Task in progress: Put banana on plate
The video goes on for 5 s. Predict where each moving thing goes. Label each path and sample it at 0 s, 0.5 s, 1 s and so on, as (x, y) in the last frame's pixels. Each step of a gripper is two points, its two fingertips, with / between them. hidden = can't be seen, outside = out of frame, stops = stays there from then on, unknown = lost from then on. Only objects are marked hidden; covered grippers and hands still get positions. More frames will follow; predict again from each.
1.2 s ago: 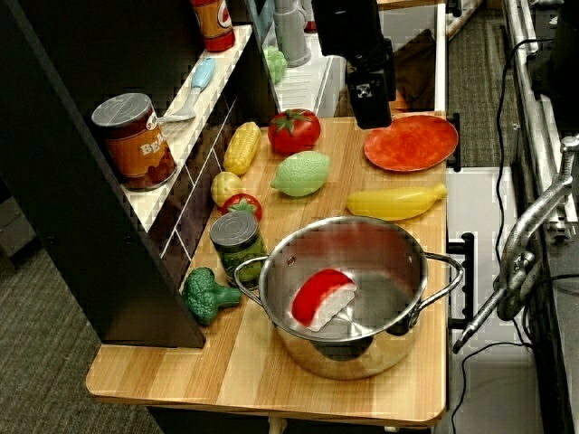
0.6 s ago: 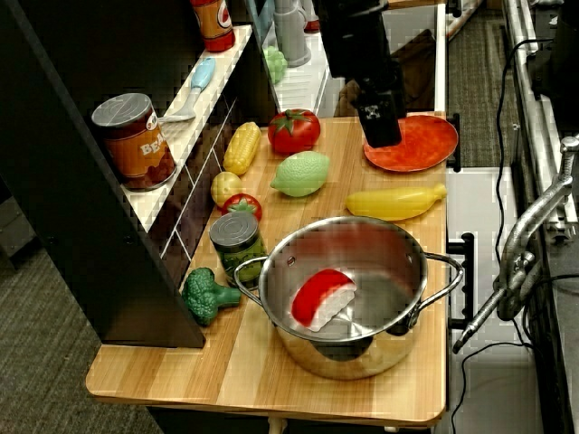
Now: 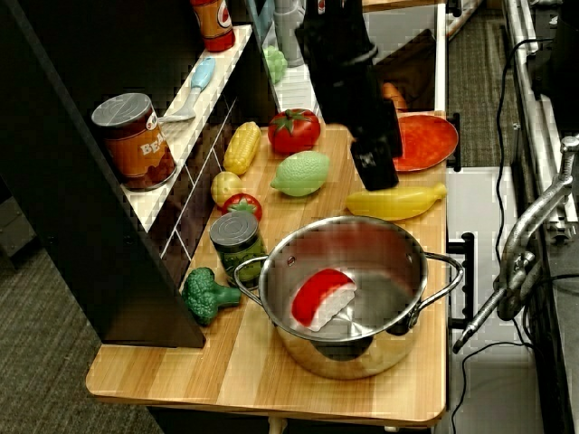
yellow toy banana: (395, 203) (395, 203) (395, 203) (395, 203) (395, 203) (394, 201) (391, 198) (396, 189) (431, 154) (451, 127) (460, 104)
black robot gripper: (382, 187)/(391, 156) (387, 193)/(394, 161) (393, 199)/(397, 165) (399, 204)/(400, 170) (406, 208)/(404, 174) (404, 212)/(400, 178) (395, 216)/(391, 182) (394, 212)/(391, 179) (425, 179)/(425, 145) (443, 152)/(444, 119) (454, 128)/(455, 97)

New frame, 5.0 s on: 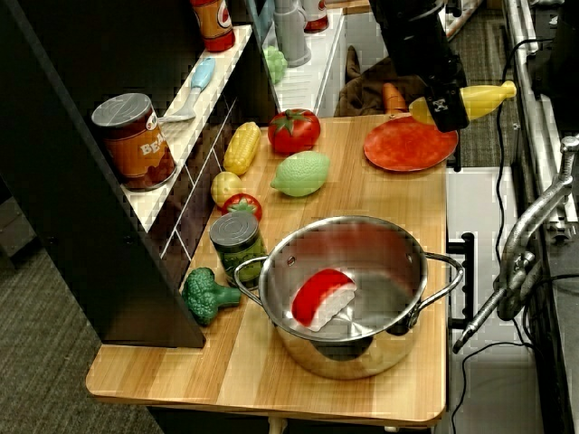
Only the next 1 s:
yellow toy banana: (460, 104) (452, 102) (443, 100)
black robot gripper: (454, 128)/(455, 97) (445, 124)/(446, 94) (437, 120)/(438, 91)

